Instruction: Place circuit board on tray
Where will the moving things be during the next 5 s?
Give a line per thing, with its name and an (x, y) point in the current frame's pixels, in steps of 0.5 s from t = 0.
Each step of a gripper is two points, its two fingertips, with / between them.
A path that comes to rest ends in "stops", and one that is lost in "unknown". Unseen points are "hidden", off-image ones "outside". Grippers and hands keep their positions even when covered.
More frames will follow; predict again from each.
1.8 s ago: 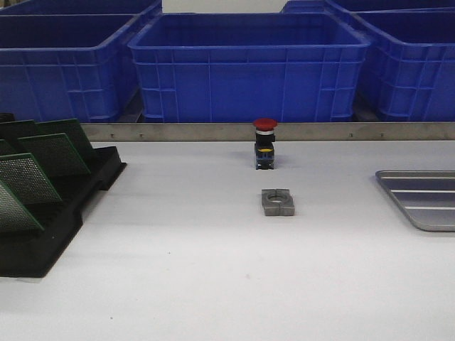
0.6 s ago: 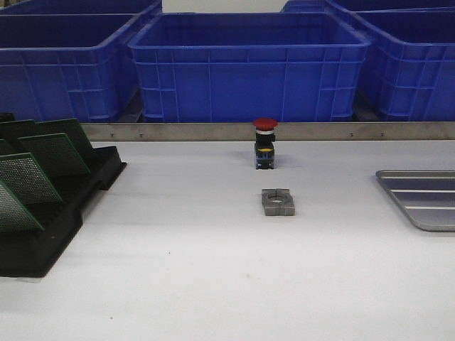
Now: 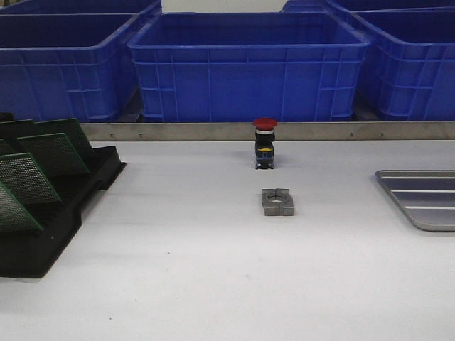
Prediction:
green perforated circuit board: hidden hidden hidden hidden hidden hidden (190, 223) (193, 219) (193, 219) (200, 216) (203, 218)
robot's left gripper: outside outside outside outside outside (102, 124)/(102, 125) (203, 213)/(203, 214) (207, 206)/(207, 207) (207, 206)/(207, 207) (215, 201)/(215, 203) (216, 201)/(216, 202)
robot's right gripper: outside outside outside outside outside outside outside outside outside (242, 196)/(273, 170) (190, 249)/(212, 230)

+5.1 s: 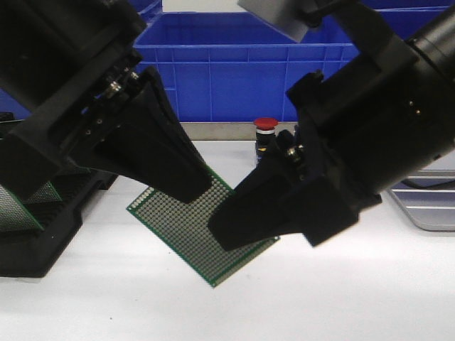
green perforated circuit board: (203, 220) (262, 183) (395, 143) (431, 170) (424, 193) stops
green perforated circuit board: (4, 207) (4, 207) (4, 207) (4, 207) (4, 207) (4, 207) (4, 207) (4, 207) (21, 197) (103, 142) (167, 140)
robot's left gripper: (216, 201)/(216, 202) (213, 165)/(214, 215) (192, 112)/(198, 155) (192, 112)/(198, 156) (153, 80)/(155, 123) (7, 133)/outside (28, 178)/(10, 215) (44, 194)/(36, 215) (36, 196)/(36, 197) (121, 109)/(121, 110) (209, 123)/(209, 124)
robot's right gripper: (198, 244)/(204, 238) (216, 228)/(217, 228) (406, 147)/(407, 147) (450, 188)/(452, 188) (430, 186)/outside (434, 141)/outside (428, 139)/outside (427, 139)/outside (425, 139)/outside (387, 96)/(419, 103) (270, 150)/(285, 128)

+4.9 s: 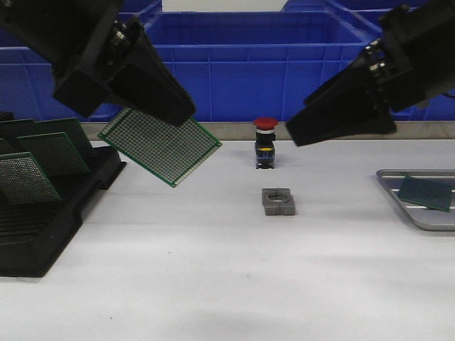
green perforated circuit board: (160, 140) (201, 143) (204, 140) (252, 119) (402, 138) (415, 169) (424, 195) stops
robot's left gripper: (200, 122)/(201, 123) (244, 120)/(244, 120) (247, 118)/(247, 119) (220, 81)/(239, 109) (203, 62)/(224, 87) (203, 62)/(224, 87) (170, 27)/(190, 44) outside outside outside outside
robot's right gripper: (291, 136)/(308, 119) (214, 184)/(231, 148) (220, 170)/(221, 169) (260, 151)/(260, 151) (413, 161)/(413, 161) (443, 182)/outside (434, 147)/outside outside outside outside outside

